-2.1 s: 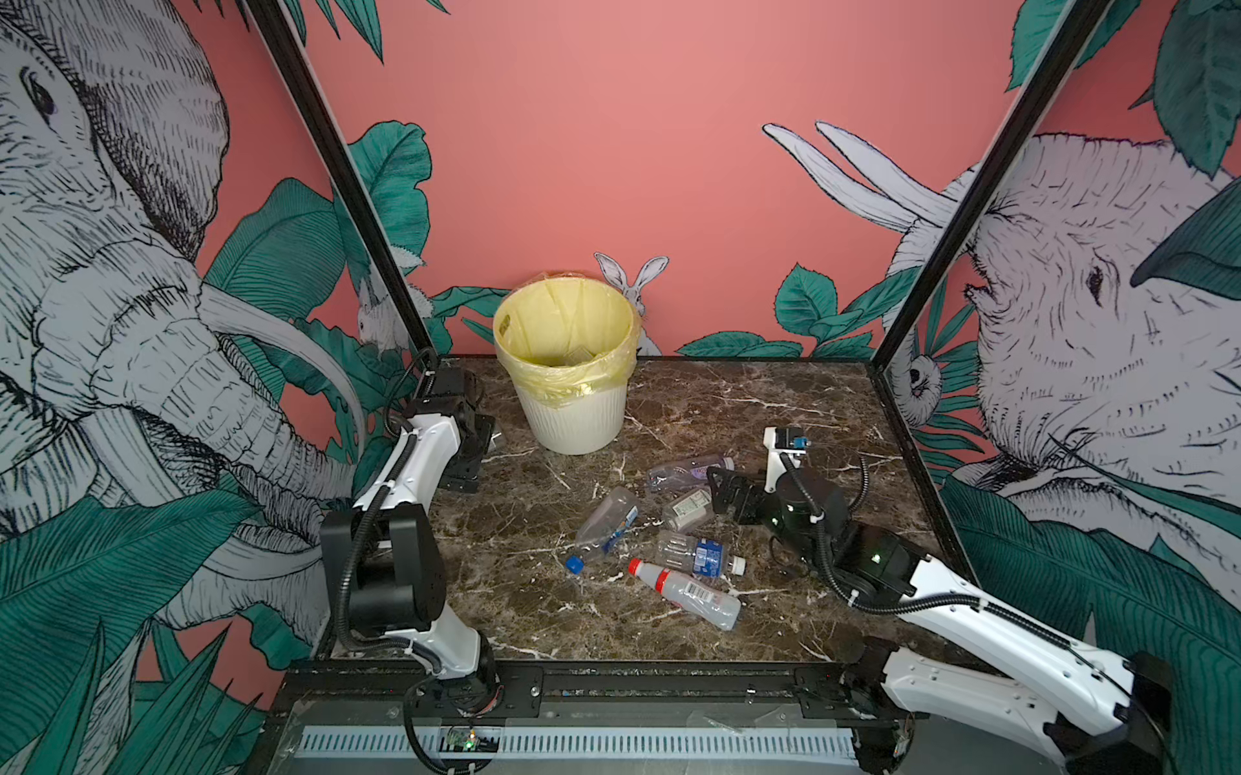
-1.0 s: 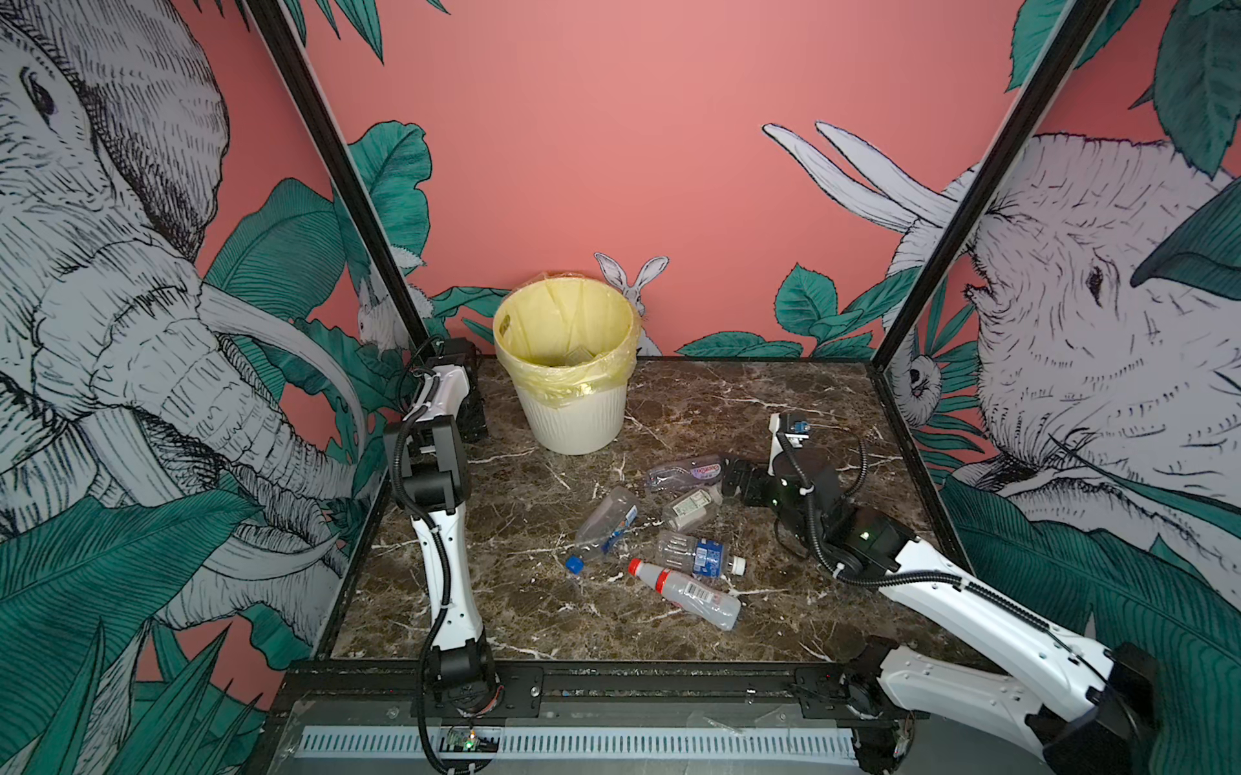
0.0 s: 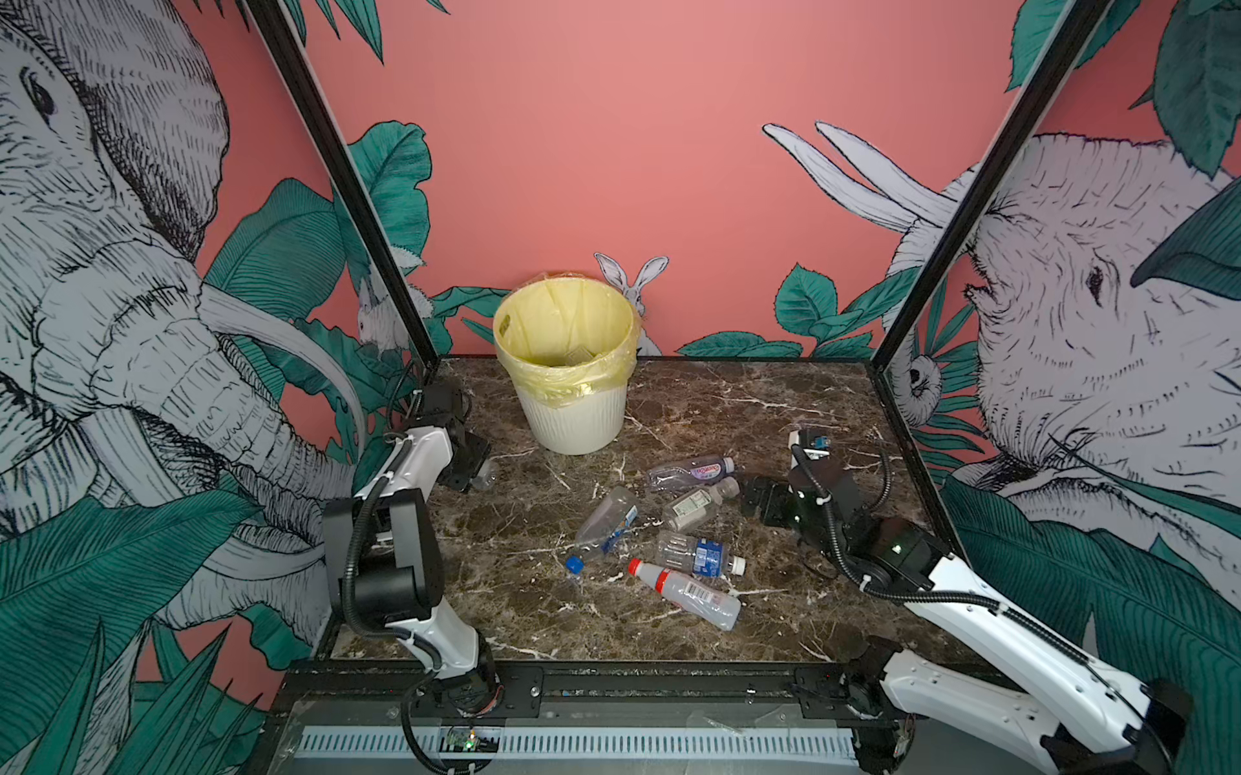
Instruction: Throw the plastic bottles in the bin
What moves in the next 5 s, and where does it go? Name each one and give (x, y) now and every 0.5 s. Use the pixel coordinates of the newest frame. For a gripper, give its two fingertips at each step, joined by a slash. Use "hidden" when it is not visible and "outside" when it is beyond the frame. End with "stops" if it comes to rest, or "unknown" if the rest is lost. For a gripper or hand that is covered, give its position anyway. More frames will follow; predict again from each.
clear bottle with white cap: (471, 461) (494, 455) (502, 438) (487, 405) (518, 389) (549, 372) (568, 362) stops
robot's left gripper: (463, 482)/(476, 458) (497, 474)/(513, 452) (505, 452)/(521, 433) (491, 422)/(508, 404) (477, 357)/(495, 339) (524, 309)/(558, 281) (500, 319)/(541, 297) (534, 398)/(581, 390) (551, 461)/(599, 462) (556, 495)/(603, 498) (575, 506)/(619, 508)
robot's right gripper: (741, 477)/(790, 484) (736, 505)/(783, 514) (736, 514)/(782, 525) (740, 518)/(783, 533) (743, 510)/(787, 524) (750, 512)/(793, 528) (745, 522)/(790, 532) (725, 533)/(768, 534) (723, 530)/(766, 535) (735, 529)/(778, 538) (737, 532)/(781, 543)

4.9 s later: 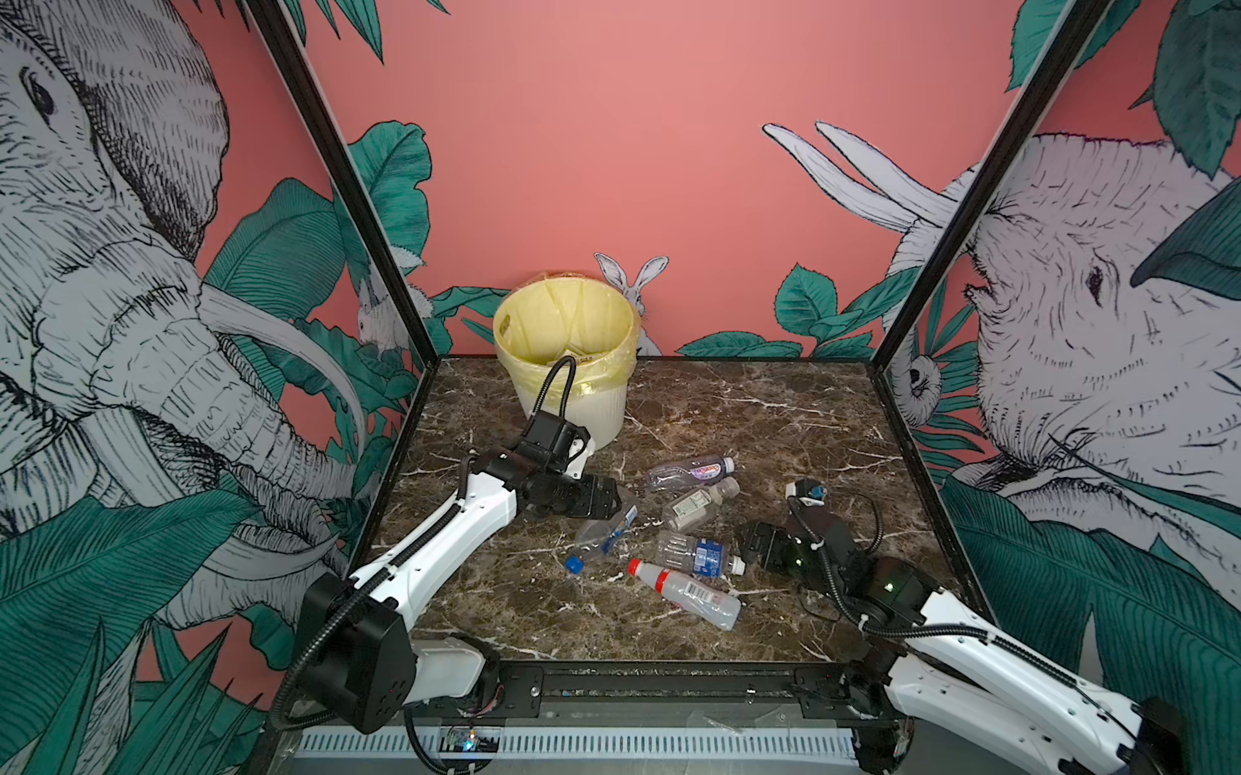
clear bottle with blue cap: (603, 527) (603, 527) (603, 527) (605, 525) (611, 504) (613, 478) (588, 459) (553, 452) (538, 356) (564, 358) (574, 357)
robot's left gripper: (574, 505)/(618, 506) (576, 524)/(619, 528) (579, 525)/(622, 535) (581, 525)/(612, 533) (589, 516)/(616, 521) (597, 482)/(624, 484) (574, 461)/(602, 462) (534, 461)/(566, 459) (516, 372)/(554, 367) (517, 299)/(569, 288) (508, 339)/(562, 327)
robot's right gripper: (737, 529)/(781, 540) (739, 533)/(782, 544) (743, 530)/(785, 542) (749, 536)/(791, 549) (757, 541)/(798, 555) (759, 541)/(800, 556) (759, 541)/(801, 556) (759, 541)/(800, 556) (759, 539)/(799, 555) (757, 541)/(799, 557) (752, 537)/(799, 543)

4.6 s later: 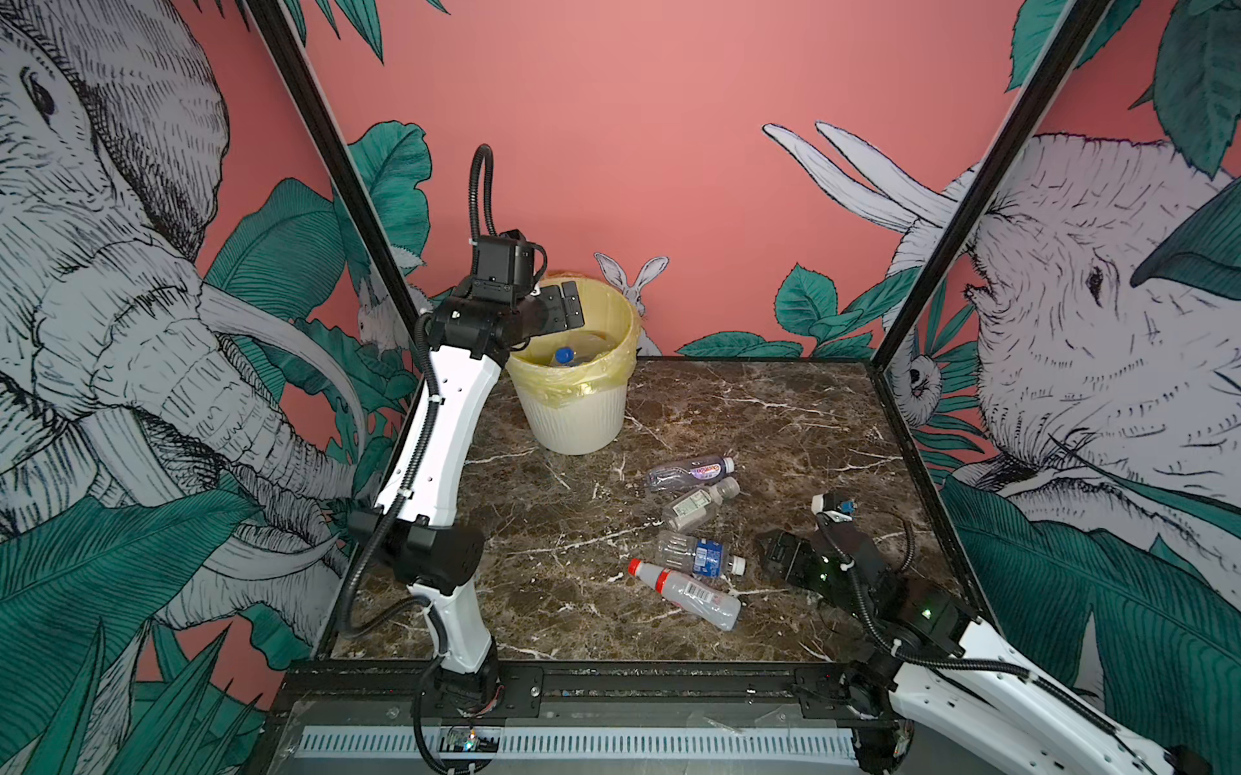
robot's left gripper: (520, 312)/(572, 300) (516, 368)/(568, 356) (536, 445)/(582, 437) (545, 492)/(591, 487) (545, 507)/(591, 500) (536, 510)/(582, 503) (535, 518)/(581, 510) stops
robot's right gripper: (757, 537)/(799, 552) (742, 546)/(790, 546) (707, 561)/(752, 541) (690, 587)/(729, 561) (666, 578)/(704, 554) (650, 586)/(683, 563) (635, 588)/(666, 567) (630, 589)/(660, 569) (633, 592)/(657, 575) (631, 592)/(647, 580) (628, 584)/(643, 575)

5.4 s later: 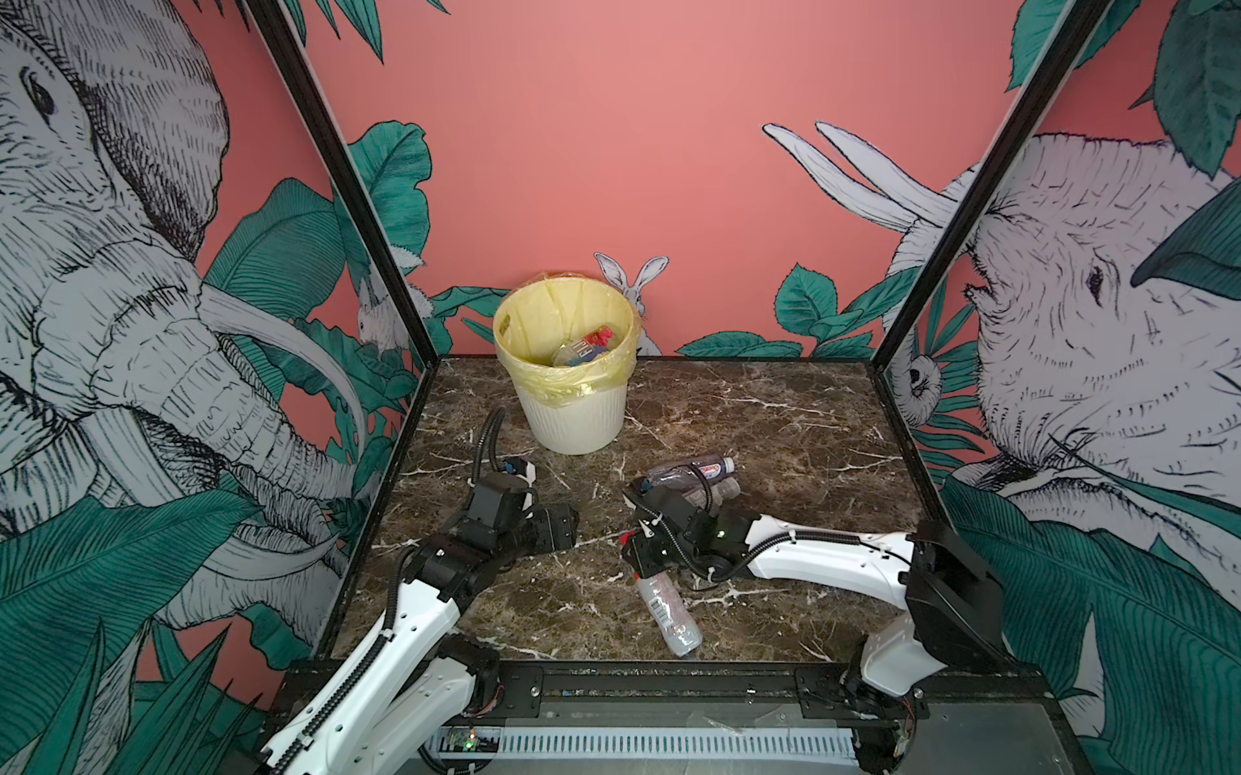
white bottle with red cap: (663, 601) (660, 562) (654, 524) (650, 491) (648, 454) (630, 411) (601, 366) (589, 343) stops
robot's left gripper: (527, 524)/(574, 515) (526, 525)/(573, 517) (522, 526)/(570, 517) (522, 526)/(570, 517) (520, 528)/(567, 518) (520, 528)/(567, 518) (521, 524)/(569, 512) (529, 519)/(575, 508) (545, 528)/(588, 520) (570, 534)/(614, 534) (612, 527)/(653, 547)
robot's right gripper: (624, 553)/(638, 548) (645, 512)/(656, 513) (648, 469)/(657, 473) (647, 433)/(655, 437) (668, 417)/(675, 419) (621, 268)/(631, 269) (579, 265)/(618, 272) (664, 308)/(701, 312) (721, 431)/(761, 443) (767, 483)/(808, 500) (763, 496)/(807, 513)

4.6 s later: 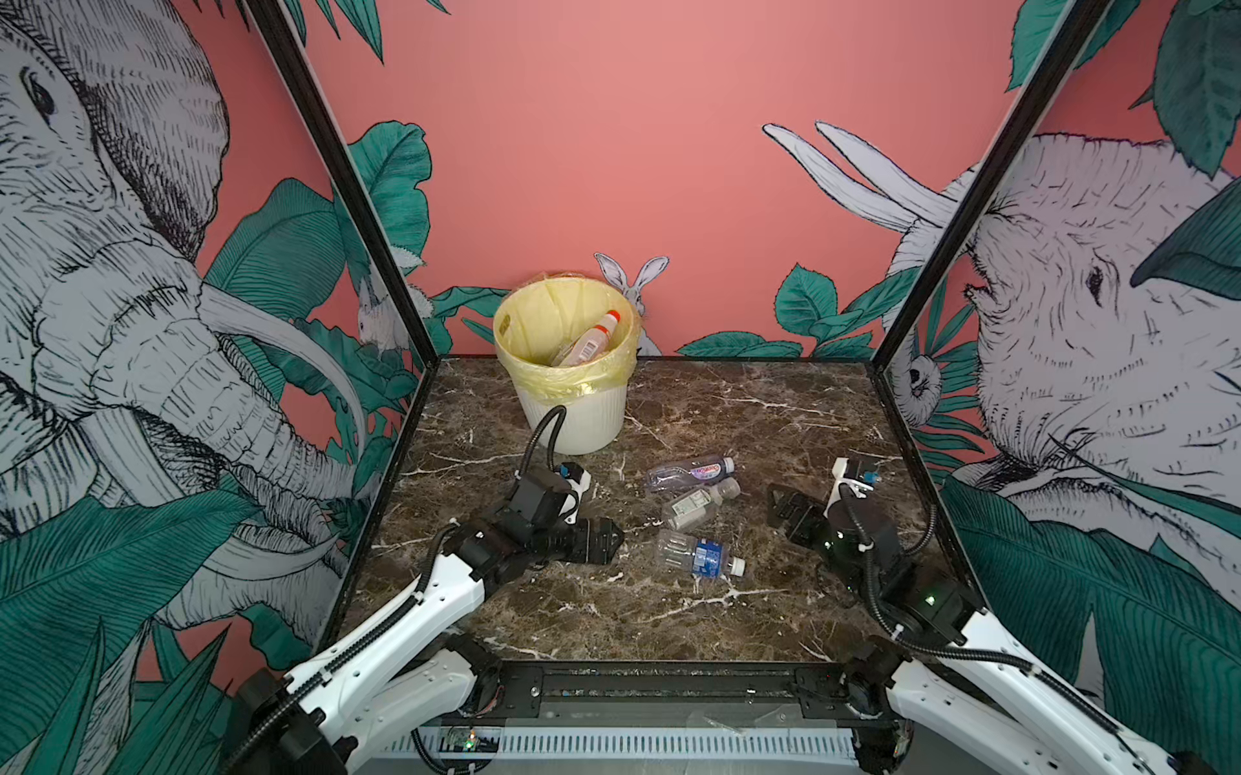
bottle with blue label: (698, 556) (698, 556) (698, 556) (698, 556) (698, 560) (698, 563) (699, 566) (700, 568) (689, 547) (666, 521) (623, 497)
robot's left gripper: (578, 533)/(621, 537) (620, 525)/(660, 548) (668, 521)/(699, 558) (686, 526)/(715, 566) (687, 531)/(716, 569) (668, 553)/(700, 590) (664, 559)/(697, 595) (674, 566)/(699, 591) (664, 556)/(688, 576) (645, 533)/(672, 550) (601, 508)/(629, 517)
robot's right gripper: (769, 487)/(811, 504) (764, 495)/(807, 512) (773, 490)/(815, 509) (779, 492)/(821, 510) (790, 499)/(832, 519) (795, 504)/(837, 524) (792, 502)/(833, 524) (790, 505)/(829, 527) (792, 507)/(831, 530) (787, 510)/(826, 532) (773, 514)/(814, 535)

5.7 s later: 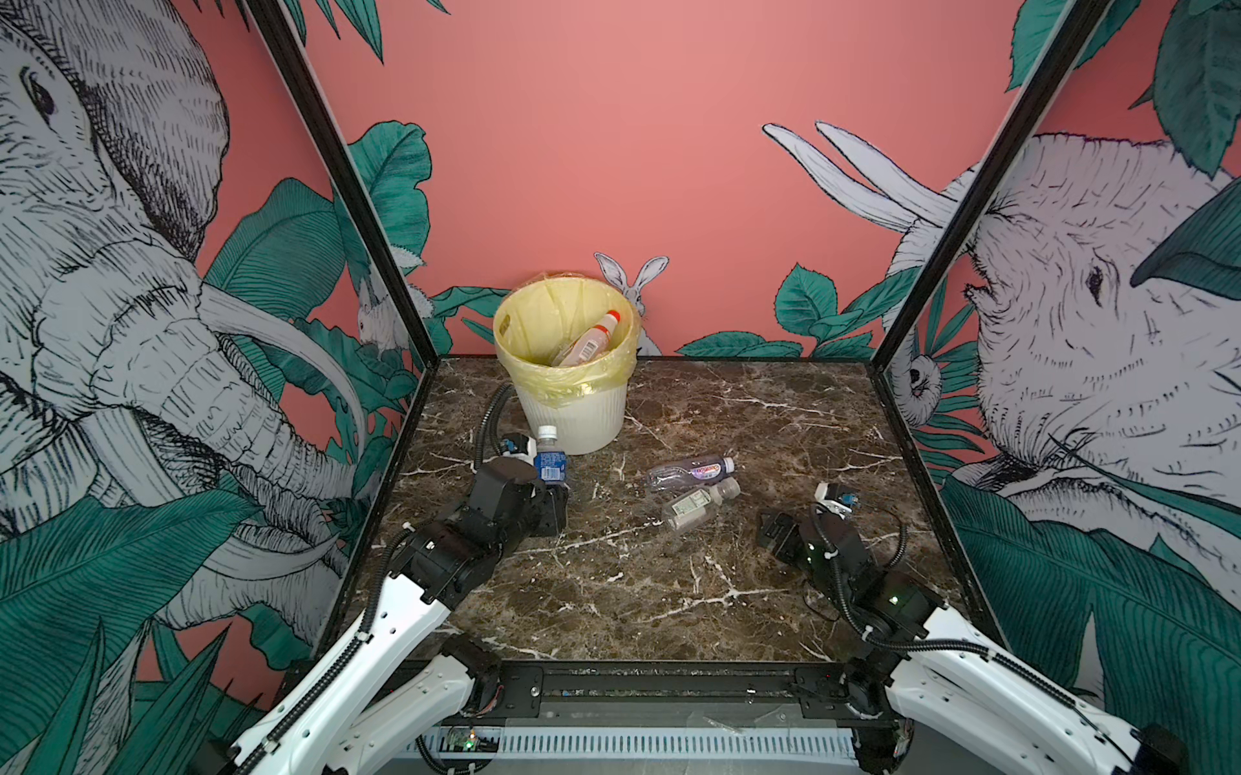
bottle with blue label: (551, 473) (538, 464) (550, 336) (556, 345) stops
small bottle with white label: (700, 504) (700, 504) (700, 504) (700, 504) (700, 504) (700, 504) (700, 504) (700, 504) (700, 504) (708, 513) (722, 529)
robot's left gripper: (533, 494)/(563, 492) (519, 489)/(550, 484) (523, 337)/(562, 325) (529, 314)/(576, 294) (531, 364)/(576, 348) (524, 438)/(568, 426) (536, 500)/(576, 484) (532, 523)/(572, 507) (532, 534)/(572, 518) stops
robot's right gripper: (760, 512)/(800, 532) (755, 510)/(795, 530) (753, 509)/(792, 529) (752, 505)/(791, 525) (745, 496)/(782, 523) (732, 498)/(767, 532) (710, 488)/(743, 523) (691, 486)/(720, 522) (686, 487)/(712, 524) (692, 497)/(711, 526) (704, 514)/(720, 539)

